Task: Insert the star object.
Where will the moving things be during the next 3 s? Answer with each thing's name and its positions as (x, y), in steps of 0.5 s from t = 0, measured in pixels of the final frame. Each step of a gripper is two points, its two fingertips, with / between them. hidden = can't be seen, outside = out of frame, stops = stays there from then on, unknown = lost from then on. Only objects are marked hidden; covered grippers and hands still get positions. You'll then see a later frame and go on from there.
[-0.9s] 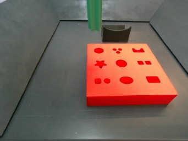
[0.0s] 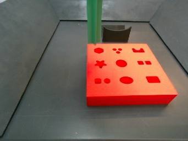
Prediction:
green star peg: (95, 13) (98, 19) (100, 26) (103, 32) (102, 40) (102, 47) (101, 53)
robot gripper: outside outside outside (95, 21)/(108, 24) (94, 29)/(107, 33) (94, 38)/(106, 43) (94, 44)/(105, 50)

